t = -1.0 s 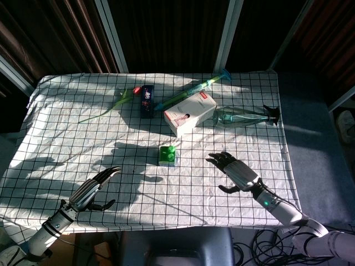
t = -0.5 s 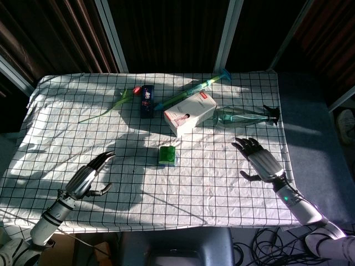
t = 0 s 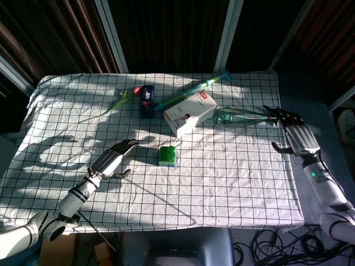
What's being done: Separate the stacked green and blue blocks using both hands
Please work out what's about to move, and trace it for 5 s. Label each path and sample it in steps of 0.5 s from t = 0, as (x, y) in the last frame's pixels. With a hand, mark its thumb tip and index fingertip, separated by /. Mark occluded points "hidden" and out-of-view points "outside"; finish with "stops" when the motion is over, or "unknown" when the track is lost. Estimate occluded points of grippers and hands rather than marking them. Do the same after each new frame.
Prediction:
green toy block: (167, 155) (167, 155) (167, 156) (168, 159) (166, 160) (159, 153) (157, 153) (156, 153) (158, 155) (156, 152) (151, 147)
blue toy block: (168, 159) (168, 159) (168, 160) (170, 163) (169, 164) (166, 156) (166, 155) (165, 155) (167, 156) (165, 154) (171, 149)
left robot hand: (130, 170)/(139, 144) (150, 171)/(161, 144) (164, 170)/(173, 143) (170, 169)/(177, 149) (169, 169)/(174, 149) (161, 164)/(163, 141) (159, 164)/(160, 140) (158, 165)/(160, 141) (159, 166)/(162, 142) (158, 163)/(160, 139) (153, 159)/(155, 134)
right robot hand: (272, 142)/(265, 108) (277, 140)/(277, 111) (276, 142)/(276, 113) (278, 145)/(277, 115) (271, 143)/(269, 111) (234, 152)/(233, 119) (192, 164)/(186, 127) (177, 167)/(171, 131) (169, 166)/(166, 143) (166, 165)/(164, 141) (176, 158)/(174, 137)

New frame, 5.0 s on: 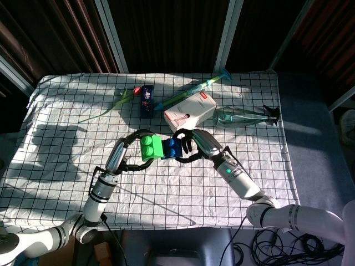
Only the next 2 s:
green toy block: (151, 147) (128, 148) (115, 158) (122, 159) (125, 160)
blue toy block: (171, 149) (198, 153) (213, 157) (211, 158) (214, 157)
left robot hand: (153, 159)/(155, 134) (131, 158)/(131, 136) (116, 167)/(116, 145) (110, 174)/(108, 143) (80, 177)/(77, 145)
right robot hand: (176, 158)/(174, 137) (203, 161)/(200, 142) (218, 165)/(215, 144) (225, 169)/(218, 138) (245, 170)/(237, 135)

